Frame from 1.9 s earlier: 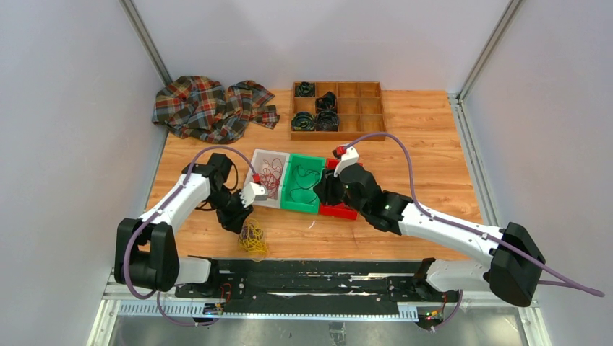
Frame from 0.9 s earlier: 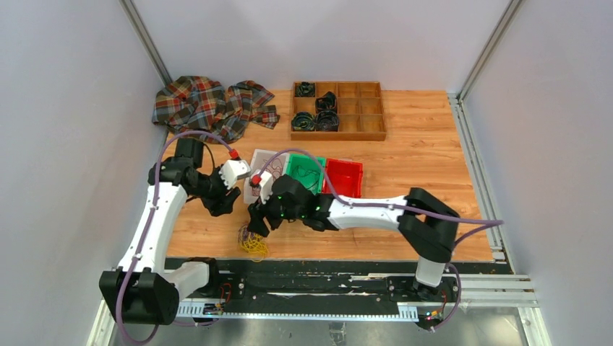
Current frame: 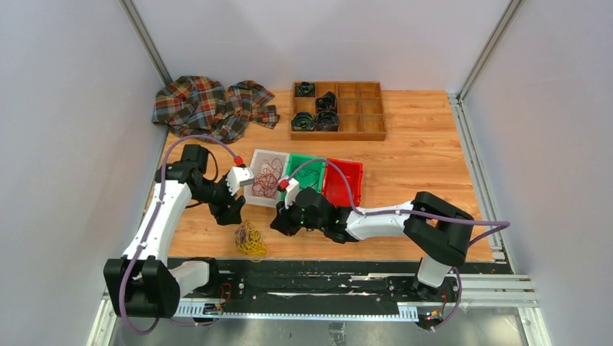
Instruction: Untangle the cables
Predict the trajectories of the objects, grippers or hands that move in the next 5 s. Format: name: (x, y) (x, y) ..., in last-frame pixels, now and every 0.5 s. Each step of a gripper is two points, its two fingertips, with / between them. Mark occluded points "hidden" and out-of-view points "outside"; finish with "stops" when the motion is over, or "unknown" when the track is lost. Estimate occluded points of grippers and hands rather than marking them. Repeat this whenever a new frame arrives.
yellow cable: (251, 240) (252, 243) (254, 243) (262, 237) (263, 238) (263, 236) (265, 229) (274, 232) (284, 240) stops
thin purple cable: (246, 233) (246, 235) (252, 232) (259, 228) (261, 227) (262, 225) (254, 207) (245, 193) (244, 183) (249, 178) (245, 181)
thin purple cable: (247, 235) (247, 236) (253, 234) (260, 229) (262, 229) (263, 227) (267, 221) (276, 223) (285, 227) stops
robot's left gripper: (235, 205)/(242, 221) (226, 188)/(236, 208) (232, 202)/(239, 220) (248, 209)/(252, 224) (254, 213)/(258, 226) (255, 220)/(255, 220) (245, 183)/(245, 183) (213, 124)/(213, 124) (208, 108)/(208, 108) (211, 93)/(211, 93) (211, 104)/(211, 104)
robot's right gripper: (270, 226)/(272, 224) (245, 231)/(251, 223) (259, 224)/(259, 224) (262, 224)/(263, 223) (264, 224)/(265, 224) (269, 225)/(269, 224) (279, 226)/(279, 226) (297, 229)/(297, 229) (299, 213)/(308, 208) (258, 208)/(270, 191) (267, 214)/(268, 214)

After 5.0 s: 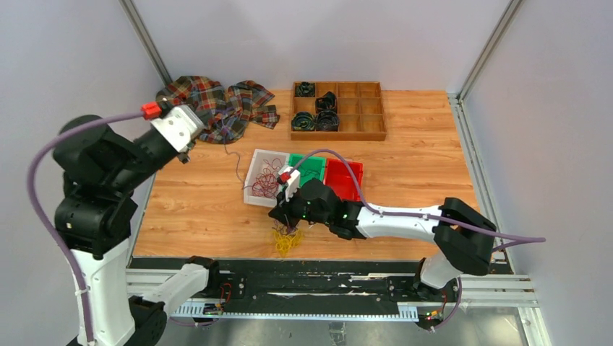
yellow cable: (284, 240) (284, 233) (281, 228) (277, 226) (276, 225) (276, 223) (271, 224) (265, 227) stops
thin purple cable: (244, 182) (260, 206) (272, 219) (272, 208) (268, 195) (264, 181) (262, 166) (271, 158) (296, 167) (306, 175) (306, 180)
robot's left gripper: (213, 111)/(213, 111) (239, 180)/(248, 199) (261, 198)/(265, 223) (268, 189)/(274, 205) (274, 191)/(274, 191) (269, 162)/(269, 162) (264, 135)/(264, 135) (283, 139)/(283, 139) (318, 149)/(318, 149) (322, 155)/(322, 155) (306, 167)/(306, 167)
robot's right gripper: (268, 214)/(269, 213) (271, 200)/(271, 199) (265, 200)/(266, 200) (256, 189)/(257, 188) (263, 199)/(268, 188) (279, 204)/(289, 190) (256, 209)/(266, 196) (286, 207)/(299, 197) (331, 183)/(347, 178) (352, 183)/(368, 180) (357, 182)/(373, 180)

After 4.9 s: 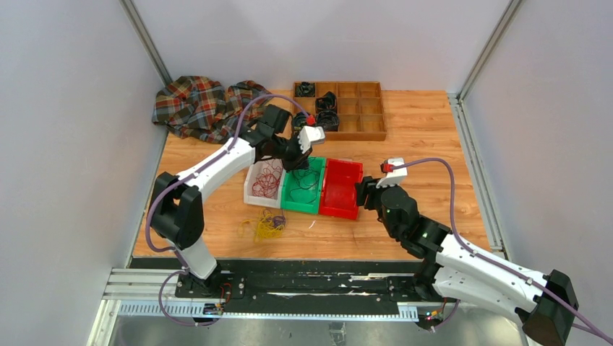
yellow cable: (265, 227) (265, 227) (265, 227) (265, 227) (265, 227) (265, 227) (265, 222) (266, 214) (270, 216) (274, 215) (278, 220)
thin purple cable: (277, 222) (277, 222) (277, 222) (277, 222) (277, 222) (277, 222) (275, 216) (273, 205) (275, 204) (277, 203) (279, 207)
robot's left gripper: (308, 168)/(308, 168) (303, 175)/(303, 175) (297, 165)/(299, 186) (290, 176)/(291, 197) (261, 211)/(262, 226) (268, 208)/(267, 218) (269, 209)/(269, 209) (268, 192)/(268, 192) (269, 195)/(269, 195) (270, 196)/(270, 196) (274, 197)/(274, 197)
robot's right gripper: (357, 182)/(373, 180) (360, 184)/(374, 182) (362, 182)/(374, 180) (356, 183)/(370, 181) (340, 188)/(348, 185) (338, 190)/(343, 188) (337, 190)/(341, 189) (295, 196)/(309, 185) (269, 202)/(281, 190) (271, 188)/(284, 179) (268, 191)/(282, 181)

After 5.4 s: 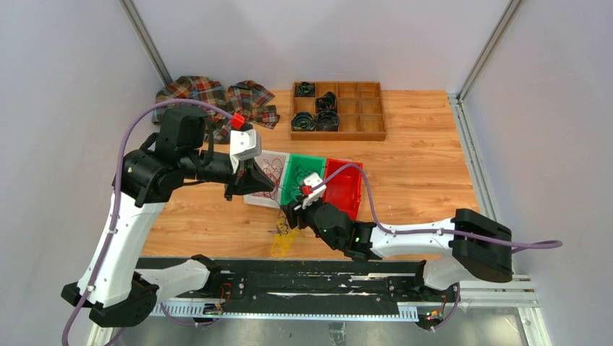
yellow cable: (283, 238) (284, 223) (278, 232) (262, 153) (241, 195) (290, 216) (254, 217) (292, 215) (275, 220) (292, 227) (291, 235)
thin purple cable: (283, 215) (284, 193) (275, 180) (244, 130) (240, 148) (270, 175) (262, 188) (273, 177) (267, 171) (256, 175) (231, 145)
robot's left gripper: (274, 188)/(274, 188) (271, 159)/(271, 159) (257, 119)/(257, 119) (211, 65)/(211, 65) (226, 81)/(226, 81) (249, 120)/(249, 120) (255, 124)/(255, 124) (254, 125)/(254, 125) (244, 114)/(244, 114) (223, 94)/(223, 94) (155, 44)/(155, 44)
robot's right gripper: (282, 205)/(295, 196) (292, 207)/(305, 200) (293, 215)/(305, 207) (298, 220)/(311, 212) (284, 191)/(301, 178) (270, 191)/(280, 172) (256, 200)/(263, 180) (249, 191)/(256, 175) (263, 217)/(267, 213) (279, 229)/(281, 227) (274, 240)/(278, 237)

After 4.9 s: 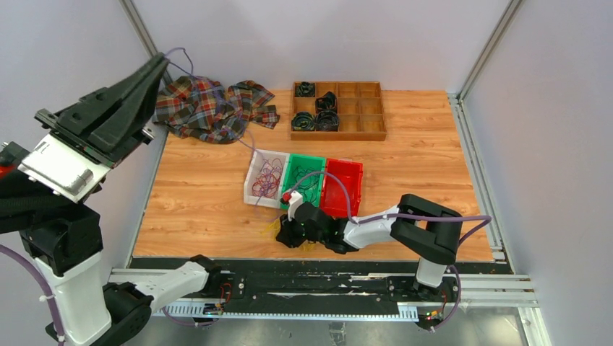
yellow cable: (292, 234) (287, 240) (281, 246) (276, 251) stops
thin purple cable: (242, 142) (209, 153) (246, 159) (284, 164) (305, 158) (313, 159) (308, 167) (306, 172) (304, 181) (304, 186) (304, 186)
robot's left gripper: (169, 53)/(169, 53) (197, 91)/(197, 91) (254, 130)/(254, 130) (279, 131)/(279, 131) (300, 103)/(300, 103) (309, 105)/(309, 105) (303, 110)/(303, 110) (307, 133)/(307, 133) (308, 162)/(308, 162) (313, 171)/(313, 171) (309, 160)/(312, 175)
robot's right gripper: (276, 238)/(279, 236) (257, 231)/(272, 217) (280, 215)/(299, 201) (303, 189)/(325, 179) (329, 171)/(352, 164) (335, 177)/(357, 170) (335, 178)/(356, 171) (340, 182)/(359, 176) (343, 180)/(363, 174) stops

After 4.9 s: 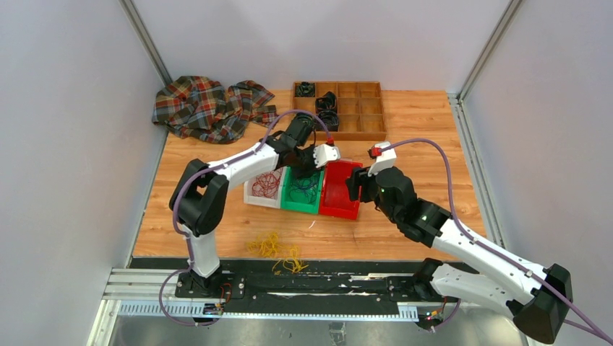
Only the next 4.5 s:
yellow cable: (276, 251) (276, 251) (276, 251) (275, 252) (286, 240) (284, 232) (278, 228) (272, 218) (265, 208) (262, 196)
robot's left gripper: (309, 169)/(311, 177) (301, 150)/(303, 176) (272, 216)/(268, 238) (278, 229)/(276, 235) (282, 209)/(282, 209) (277, 189)/(277, 189) (269, 182)/(269, 182) (253, 155)/(253, 155) stops
robot's right gripper: (347, 179)/(365, 175) (347, 180)/(363, 175) (346, 182)/(362, 177) (345, 183)/(359, 179) (347, 182)/(355, 180) (304, 201)/(319, 188) (273, 200)/(287, 184) (288, 192)/(290, 190) (289, 197)/(306, 181) (257, 192)/(269, 172)

